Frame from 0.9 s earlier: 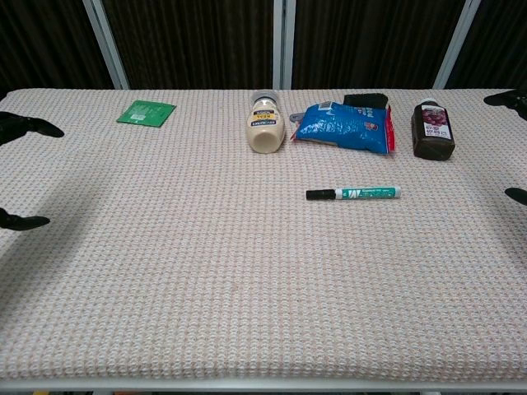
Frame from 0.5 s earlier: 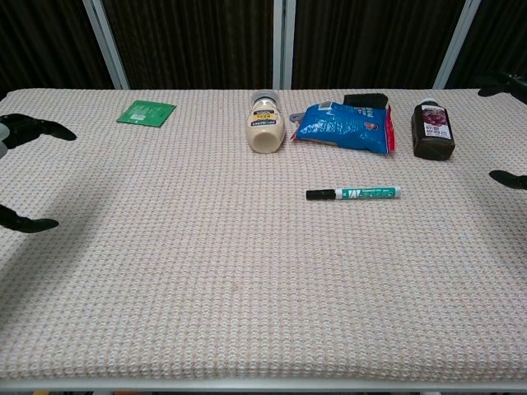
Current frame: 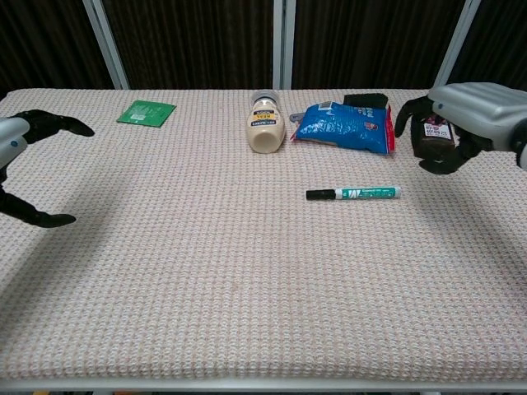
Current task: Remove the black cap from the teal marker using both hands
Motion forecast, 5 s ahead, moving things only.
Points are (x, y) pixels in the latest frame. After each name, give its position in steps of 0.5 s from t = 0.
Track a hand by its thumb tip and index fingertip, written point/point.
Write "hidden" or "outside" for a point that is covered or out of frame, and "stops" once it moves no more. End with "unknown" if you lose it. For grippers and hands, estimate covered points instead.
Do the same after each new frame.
teal marker: (361, 193) (361, 193) (361, 193) (361, 194) (361, 195) (361, 195) (359, 166) (330, 145) (290, 132) (269, 121) (254, 112)
black marker cap: (320, 195) (320, 195) (320, 195) (320, 195) (321, 197) (324, 204) (320, 171) (289, 145) (249, 130) (229, 120) (214, 113)
left robot hand: (76, 219)/(94, 134) (83, 223)/(103, 142) (86, 229)/(106, 150) (88, 233)/(109, 153) (86, 236)/(108, 157) (88, 235)/(109, 157) (103, 221)/(123, 149) (138, 173)/(150, 115) (163, 135)/(167, 92) (180, 131)/(181, 95) (199, 136)/(200, 103)
right robot hand: (419, 163)/(397, 136) (377, 185)/(358, 167) (380, 194)/(367, 181) (382, 198)/(371, 186) (381, 199)/(370, 188) (380, 197)/(370, 187) (380, 171)/(372, 159) (351, 154)/(345, 140) (313, 144)/(307, 127) (294, 133)/(287, 115) (281, 124)/(271, 106)

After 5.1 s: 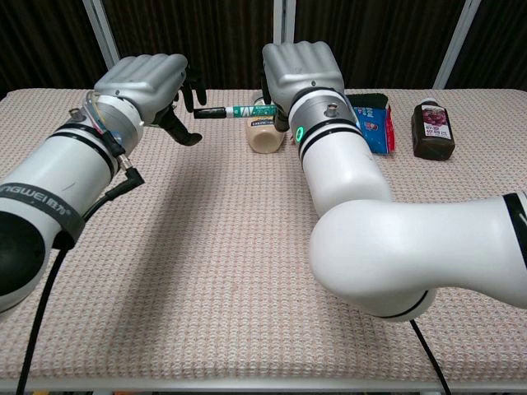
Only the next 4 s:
teal marker: (250, 111) (247, 117) (248, 116) (248, 119) (253, 119) (275, 120) (321, 138) (363, 172) (355, 194)
black marker cap: (210, 113) (207, 118) (207, 118) (207, 122) (205, 122) (181, 126) (148, 149) (129, 186) (133, 198)
left robot hand: (202, 137)/(203, 104) (204, 128)/(203, 104) (204, 132)/(201, 115) (206, 132)/(201, 117) (203, 131)/(197, 118) (179, 134)/(172, 121) (146, 158)/(139, 145) (126, 192)/(121, 175) (118, 196)/(120, 152)
right robot hand: (277, 123)/(268, 105) (273, 128)/(264, 109) (273, 128)/(265, 109) (273, 130)/(264, 112) (277, 130)/(269, 112) (299, 131)/(291, 113) (347, 151)/(337, 132) (388, 177)/(381, 157) (402, 178)/(391, 134)

